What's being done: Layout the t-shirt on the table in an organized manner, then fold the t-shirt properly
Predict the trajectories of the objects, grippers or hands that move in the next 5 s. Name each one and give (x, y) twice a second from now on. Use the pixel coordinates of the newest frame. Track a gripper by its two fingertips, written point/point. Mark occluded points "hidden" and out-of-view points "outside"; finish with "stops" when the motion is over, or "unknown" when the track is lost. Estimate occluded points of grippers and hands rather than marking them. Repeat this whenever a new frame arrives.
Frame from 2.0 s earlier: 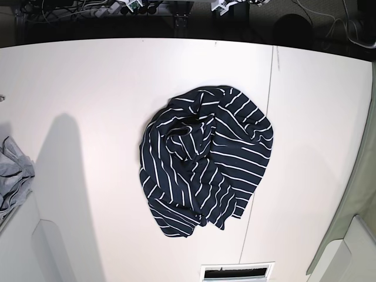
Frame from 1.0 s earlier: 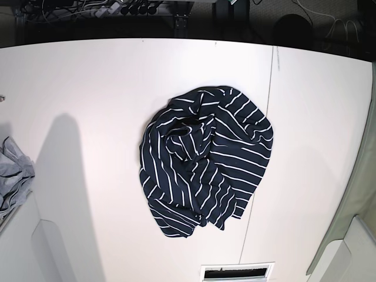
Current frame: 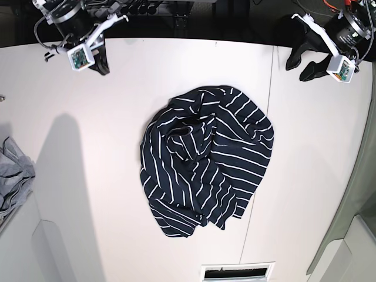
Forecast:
navy striped t-shirt: (203, 157) (203, 157) (203, 159) (192, 178) (186, 194) (187, 207) (172, 190) (159, 176) stops
robot's left gripper: (296, 80)/(281, 68) (268, 131)/(251, 117) (252, 150)/(237, 145) (269, 187)/(268, 186) (256, 176)/(255, 175) (305, 252)/(305, 252) (293, 239)/(292, 238) (256, 176)/(240, 166) (221, 157)/(205, 149) (207, 150)/(205, 148) (213, 148)/(211, 147)
robot's right gripper: (112, 72)/(111, 72) (156, 152)/(128, 155) (168, 158)/(156, 160) (143, 203)/(141, 203) (107, 202)/(104, 202) (114, 256)/(111, 256) (121, 223)/(118, 223) (108, 141)/(95, 141) (87, 165)/(68, 162) (152, 146)/(133, 152) (145, 156)/(145, 156)

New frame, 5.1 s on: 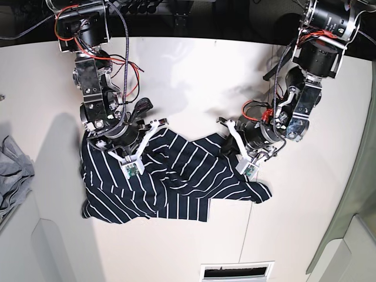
navy striped t-shirt: (159, 175) (189, 196) (192, 182) (183, 151) (189, 147) (192, 147) (191, 150) (178, 151) (169, 140) (163, 129) (159, 122)
robot's left gripper: (220, 151)/(219, 150) (276, 203)/(275, 202) (327, 247)/(326, 246) (267, 115)/(263, 111) (279, 153)/(264, 139) (273, 137)/(270, 135) (277, 185)/(277, 185) (274, 169)/(274, 169) (246, 144)/(237, 135) (239, 157)/(225, 148) (215, 154)/(211, 153)
robot's right gripper: (146, 159)/(146, 159) (128, 226)/(128, 226) (78, 228)/(77, 228) (71, 151)/(55, 146) (58, 185)/(39, 175) (105, 172)/(104, 171) (104, 230)/(103, 230) (84, 174)/(82, 174) (62, 125)/(40, 121) (71, 149)/(50, 143) (76, 135)/(57, 129)

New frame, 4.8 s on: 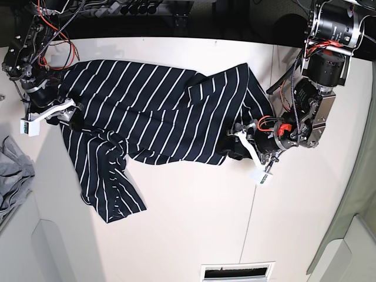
navy striped t-shirt: (159, 122) (159, 122) (150, 122) (162, 108) (165, 107) (172, 112) (170, 123) (172, 123) (174, 124) stops
robot's left gripper: (226, 157)/(213, 151) (207, 151)/(206, 151) (213, 111)/(213, 110) (210, 8)/outside (246, 107)/(237, 95) (256, 122)/(249, 118) (285, 134)/(278, 129) (287, 133)/(280, 129) (299, 136)/(292, 131) (318, 67)/(311, 68) (286, 61)/(276, 60)
robot's right gripper: (78, 134)/(58, 128) (76, 137)/(56, 131) (65, 144)/(46, 136) (70, 166)/(51, 160) (130, 144)/(108, 148) (92, 173)/(91, 173) (15, 159)/(3, 153) (35, 116)/(21, 108) (41, 120)/(24, 109) (41, 120)/(25, 109) (53, 120)/(39, 109)

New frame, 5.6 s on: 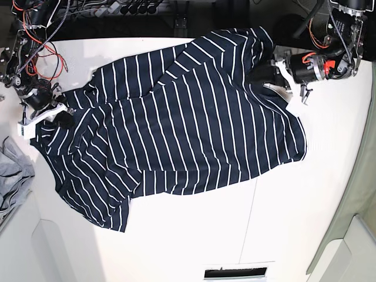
navy striped t-shirt: (173, 127) (135, 126) (141, 131) (160, 139) (165, 139) (164, 139) (163, 138) (163, 134) (162, 130) (162, 127) (163, 124)
robot's left gripper: (246, 83)/(245, 83) (230, 126)/(229, 125) (324, 207)/(323, 205) (275, 206)/(265, 205) (270, 170)/(257, 166) (306, 132)/(296, 128) (326, 110)/(312, 107) (319, 112)/(306, 109) (317, 112)/(304, 110) stops
robot's right gripper: (70, 132)/(68, 131) (22, 133)/(20, 133) outside (60, 195)/(40, 194) (64, 174)/(47, 168) (50, 131)/(32, 127) (63, 88)/(45, 85) (86, 86)/(85, 86) (51, 60)/(50, 60) (66, 39)/(65, 39) (121, 44)/(113, 47)

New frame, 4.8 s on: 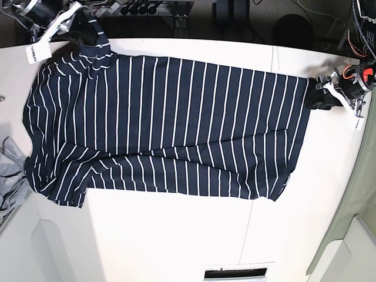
navy striped t-shirt: (162, 125) (163, 123) (163, 123) (163, 123) (160, 120) (159, 117) (166, 113) stops
robot's left gripper: (316, 111)/(303, 109) (316, 111)/(303, 109) (309, 118)/(305, 118) (293, 118)/(293, 118) (270, 95)/(270, 95) (291, 91)/(290, 91) (298, 114)/(298, 114) (295, 130)/(287, 126) (298, 135)/(285, 128) (299, 152)/(285, 150) (291, 141)/(278, 139)
robot's right gripper: (94, 47)/(93, 47) (119, 43)/(106, 48) (68, 86)/(55, 86) (80, 88)/(80, 88) (68, 82)/(68, 82) (57, 79)/(56, 79) (51, 127)/(40, 126) (57, 160)/(47, 154) (98, 156)/(86, 152) stops

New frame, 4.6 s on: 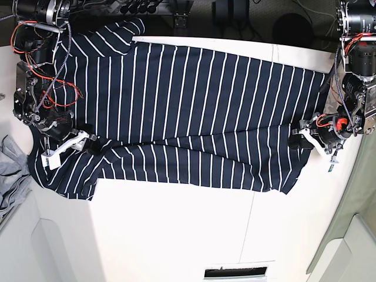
navy striped t-shirt: (168, 113) (168, 113) (169, 113) (169, 116) (167, 121) (165, 126) (164, 129) (163, 129) (164, 133) (166, 140) (166, 140)
robot's left gripper: (300, 150)/(286, 149) (288, 140)/(281, 139) (295, 160)/(291, 159) (295, 188)/(294, 188) (281, 235)/(267, 236) (296, 169)/(286, 169) (300, 133)/(296, 133) (285, 117)/(281, 117) (286, 124)/(281, 123) (297, 135)/(290, 132) (324, 109)/(312, 106)
robot's right gripper: (97, 156)/(85, 152) (97, 156)/(85, 152) (91, 157)/(91, 157) (84, 179)/(83, 179) (77, 238)/(58, 234) (88, 157)/(79, 156) (45, 124)/(45, 124) (49, 87)/(49, 87) (66, 135)/(66, 135) (53, 150)/(52, 150) (31, 80)/(20, 77)

